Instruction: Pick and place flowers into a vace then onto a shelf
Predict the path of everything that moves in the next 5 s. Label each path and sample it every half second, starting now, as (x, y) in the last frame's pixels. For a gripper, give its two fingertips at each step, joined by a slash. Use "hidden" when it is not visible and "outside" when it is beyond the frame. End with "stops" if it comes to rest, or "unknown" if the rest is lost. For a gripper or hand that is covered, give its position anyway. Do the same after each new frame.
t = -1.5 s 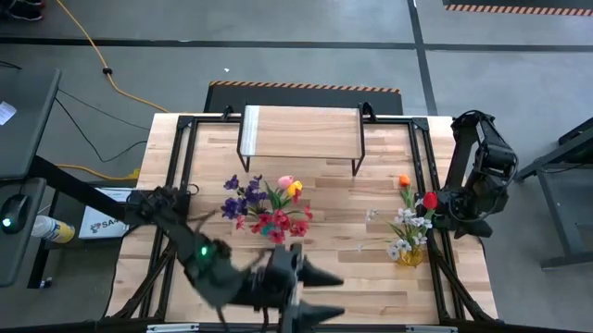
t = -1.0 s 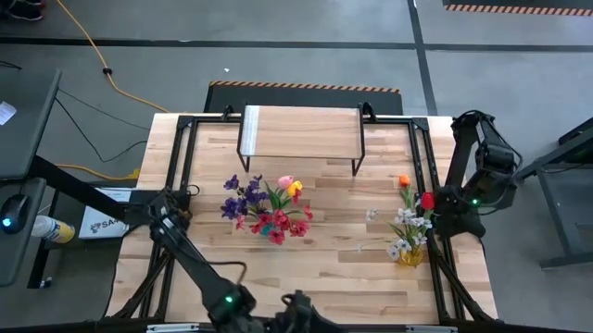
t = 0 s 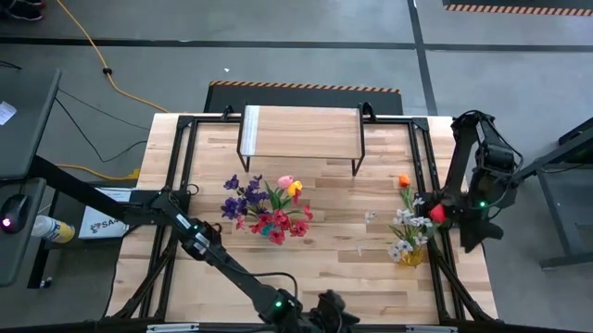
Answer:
robot's left gripper: (361, 319)/outside (365, 315)/(375, 330) (365, 308)/(375, 322) (371, 308)/(380, 319) (350, 299)/(362, 309) (343, 273)/(356, 281) (341, 273)/(354, 282) (323, 301)/(336, 310) (281, 277)/(297, 283) (284, 273)/(299, 280) (287, 275)/(303, 283)
robot's right gripper: (467, 253)/(463, 249) (474, 256)/(468, 253) (483, 220)/(477, 219) (480, 201)/(473, 199) (481, 201)/(473, 200) (481, 201)/(472, 199) (480, 201)/(472, 199) (480, 201)/(472, 199) (477, 200)/(469, 198) stops

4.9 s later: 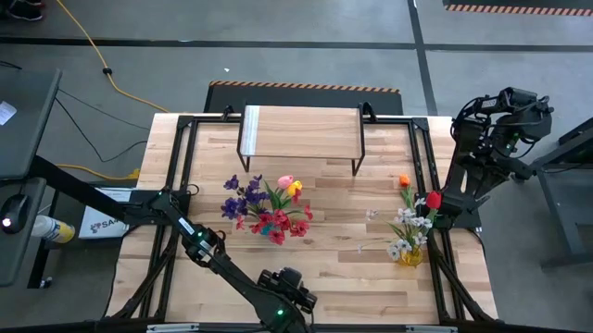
teal vase with colorful bouquet: (266, 210) (266, 210) (266, 210) (266, 210) (266, 210) (266, 210) (266, 210) (263, 208) (260, 207) (257, 205) (254, 203)
robot's left gripper: (286, 274)/(301, 282) (286, 274)/(305, 284) (288, 263)/(306, 271) (283, 266)/(301, 274) (286, 244)/(305, 249) (283, 238)/(301, 242) (283, 232)/(301, 235) (277, 232)/(295, 234) (272, 233)/(291, 234) (268, 233)/(286, 234) (256, 230)/(275, 230)

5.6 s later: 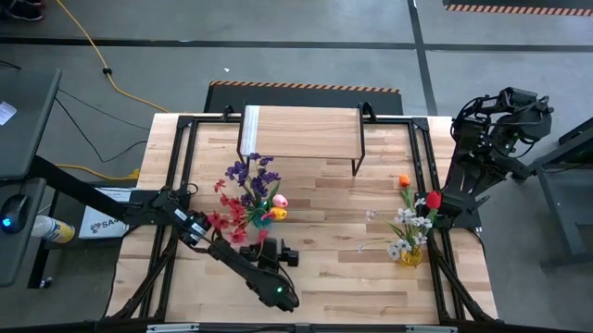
robot's left gripper: (263, 237)/(281, 239) (287, 245)/(304, 250) (284, 222)/(303, 226) (276, 222)/(294, 224) (267, 223)/(285, 223) (261, 225)/(279, 224) (258, 224)/(276, 224) (267, 236)/(285, 236) (286, 230)/(305, 232) (289, 212)/(308, 214) (284, 209)/(302, 210)
robot's right gripper: (471, 197)/(463, 195) (473, 198)/(465, 196) (477, 200)/(469, 198) (479, 201)/(470, 198) (476, 200)/(467, 197) (475, 199)/(467, 197) (475, 199)/(467, 197) (478, 201)/(469, 198) (489, 205)/(479, 202) stops

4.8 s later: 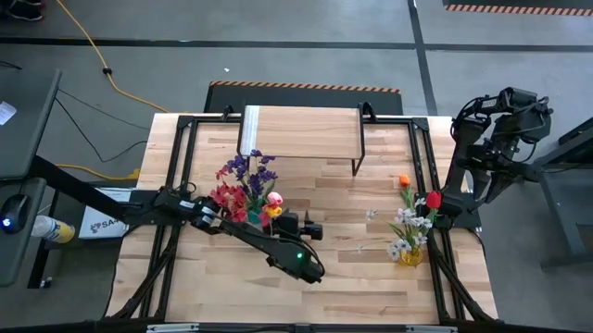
robot's left gripper: (287, 209)/(306, 210) (278, 211)/(297, 211) (272, 212)/(290, 211) (268, 213)/(286, 212) (278, 219)/(296, 219) (294, 234)/(312, 235) (296, 238)/(314, 239) (305, 219)/(313, 219) (294, 218)/(297, 218) (282, 219)/(283, 219) (271, 221)/(272, 222)

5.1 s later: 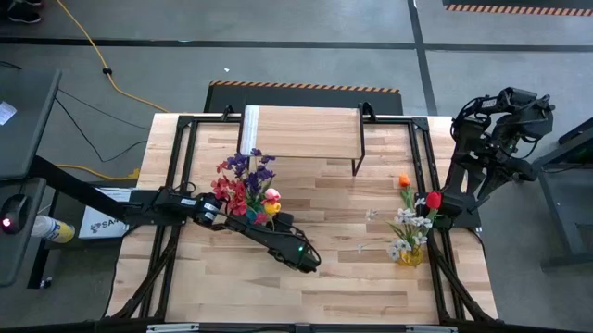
teal vase with colorful bouquet: (246, 189) (246, 189) (246, 189) (246, 189) (246, 185) (246, 181) (246, 181) (242, 181) (239, 182) (235, 182) (233, 182)
robot's left gripper: (270, 221)/(271, 221) (266, 222)/(267, 222) (265, 222)/(266, 223) (268, 220)/(270, 221) (281, 208)/(281, 208) (272, 207)/(274, 207) (260, 211)/(263, 211) (260, 211)/(260, 211) (253, 215)/(253, 215) (245, 216)/(249, 216) (244, 216)/(245, 216)

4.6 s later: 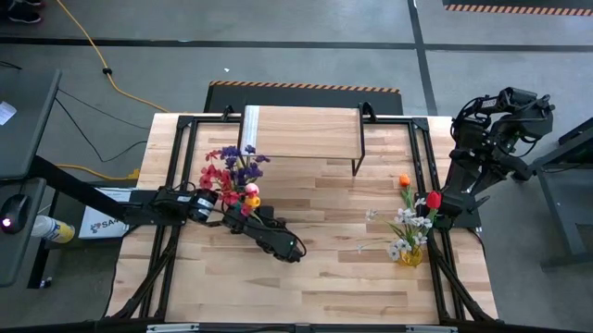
robot's left gripper: (245, 216)/(248, 216) (244, 216)/(246, 216) (239, 227)/(245, 227) (236, 245)/(244, 244) (233, 262)/(241, 261) (249, 300)/(258, 300) (299, 318)/(307, 320) (336, 319)/(343, 321) (359, 303)/(365, 305) (354, 317)/(357, 319) (345, 326)/(349, 328)
robot's right gripper: (471, 196)/(462, 193) (471, 196)/(462, 193) (472, 197)/(463, 194) (471, 196)/(462, 193) (471, 196)/(462, 193) (471, 196)/(461, 193) (471, 196)/(461, 193) (493, 207)/(486, 205) (497, 227)/(491, 222) (485, 238)/(482, 231) (496, 247)/(495, 239)

